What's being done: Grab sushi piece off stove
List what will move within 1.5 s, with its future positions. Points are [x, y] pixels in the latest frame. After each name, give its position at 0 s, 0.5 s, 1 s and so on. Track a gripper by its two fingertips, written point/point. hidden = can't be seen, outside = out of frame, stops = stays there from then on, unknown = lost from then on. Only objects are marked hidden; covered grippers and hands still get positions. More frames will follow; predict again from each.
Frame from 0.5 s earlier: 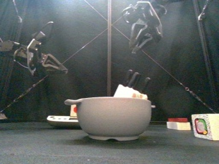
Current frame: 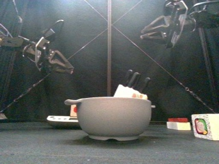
left gripper: [72, 73]/[73, 69] [77, 93]/[81, 89] [77, 108]/[83, 106] [77, 111]/[84, 109]
right gripper: [141, 32]/[141, 37] [149, 40]/[148, 45] [153, 40]/[152, 45] [153, 42]/[153, 47]

